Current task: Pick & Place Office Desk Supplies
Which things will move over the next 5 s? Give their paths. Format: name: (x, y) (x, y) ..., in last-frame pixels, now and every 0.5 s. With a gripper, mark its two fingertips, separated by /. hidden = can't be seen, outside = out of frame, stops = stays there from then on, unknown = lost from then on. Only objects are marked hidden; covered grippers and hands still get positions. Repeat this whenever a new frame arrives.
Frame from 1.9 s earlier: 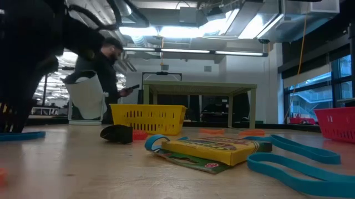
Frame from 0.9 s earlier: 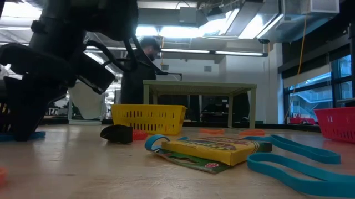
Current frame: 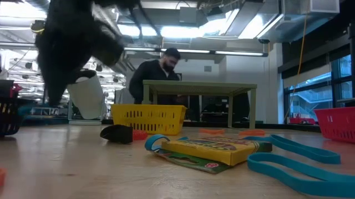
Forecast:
blue rubber band: (40, 112) (110, 97) (139, 98) (138, 102) hidden hidden hidden hidden hidden hidden hidden
red ring: (135, 135) (135, 135) (135, 135) (135, 135) (135, 135) (135, 135) (135, 135) (134, 135) (125, 135) (166, 74) (191, 47)
wide black band: (117, 134) (117, 134) (117, 134) (117, 134) (117, 134) (117, 134) (117, 134) (115, 134) (113, 134) (93, 136) (88, 137)
left gripper: (52, 106)/(56, 105) (112, 95)/(115, 94) (138, 96)/(144, 96) (135, 91)/(147, 95) (134, 89)/(145, 91) (135, 103)/(143, 103) (136, 114)/(146, 113) (127, 137)/(138, 133) (125, 140)/(131, 138) (161, 72)/(166, 71) (185, 45)/(189, 43)

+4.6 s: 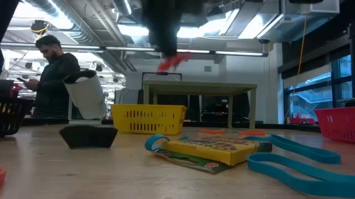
red ring: (174, 61) (195, 43) (217, 25) (242, 15) (281, 37) (321, 59) (337, 78) (348, 97) hidden hidden hidden
left gripper: (168, 59)/(172, 57) (189, 42)/(193, 40) (210, 25)/(214, 22) (226, 11)/(230, 8) outside outside outside outside outside outside outside
right gripper: outside outside outside (239, 26)/(247, 8) (278, 44)/(286, 34) (318, 63)/(324, 61) (337, 77)/(340, 77) (350, 91)/(351, 91) outside (272, 87)/(278, 82) (256, 120)/(259, 119)

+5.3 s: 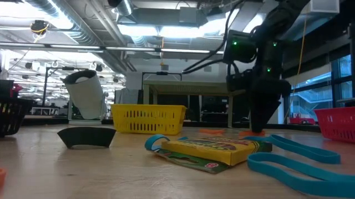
orange rubber band: (252, 133) (252, 132) (246, 121) (229, 88) (179, 68) (162, 99) hidden hidden hidden hidden hidden
right gripper: (256, 133)/(257, 131) (253, 134)/(256, 133) (246, 120)/(249, 119) (224, 79)/(227, 79) (174, 58)/(177, 59) (158, 90)/(161, 91) (157, 87)/(163, 97) (189, 91)/(193, 95) (215, 115)/(219, 115) (221, 133)/(224, 131) (224, 130)/(226, 128)

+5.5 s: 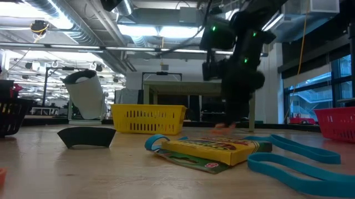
orange rubber band: (222, 129) (193, 82) (169, 84) (161, 99) (161, 101) hidden hidden hidden hidden hidden hidden
blue rubber band: (257, 140) (257, 140) (257, 140) (257, 140) (257, 140) (257, 140) (257, 140) (257, 140) (257, 139) (252, 129) (190, 57)
right gripper: (226, 127)/(229, 125) (190, 73)/(193, 73) (164, 74)/(166, 75) (157, 89)/(160, 91) (172, 96)/(174, 97) (209, 109)/(207, 109) (246, 123)/(240, 122) (260, 134)/(253, 133) (256, 140)/(251, 138) (252, 127)/(249, 125) (199, 57)/(195, 55)

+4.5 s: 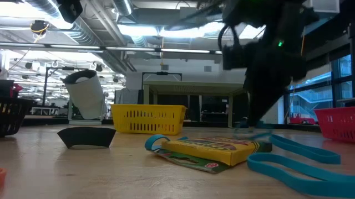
wide black band: (87, 137) (87, 137) (87, 137) (87, 137) (87, 137) (87, 137) (87, 137) (89, 135) (96, 133) (111, 108) (130, 87)
blue rubber band: (252, 129) (190, 57) (161, 90) (156, 99) (155, 105) hidden hidden hidden hidden hidden hidden
left gripper: outside outside outside outside outside outside (71, 103)/(79, 99) (73, 130)/(85, 127) (86, 142)/(96, 140) (105, 113)/(110, 111) (125, 89)/(129, 87)
right gripper: (252, 127)/(249, 125) (199, 57)/(195, 55) (159, 87)/(156, 85) (161, 99)/(157, 97) (167, 104)/(153, 101) (179, 64)/(169, 55) (203, 23)/(194, 16) (212, 15)/(205, 12) (221, 12)/(215, 9) (228, 11)/(222, 7) (230, 11)/(224, 7)

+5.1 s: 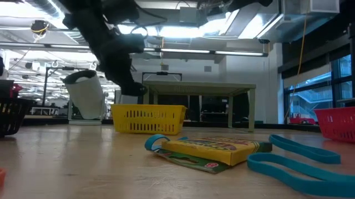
orange rubber band: (2, 176) (2, 176) (2, 176) (2, 176) (2, 176) (2, 176) (2, 176) (2, 176) (2, 176) (9, 180) (68, 81)
left gripper: (130, 91)/(134, 90) (138, 95)/(142, 93) (139, 102)/(145, 99) (90, 105)/(103, 102) (42, 108)/(61, 105) (13, 121)/(44, 116) (0, 140)/(43, 133) (0, 163)/(33, 154) (0, 185)/(23, 175) (13, 179)/(31, 172) (80, 79)/(89, 77)

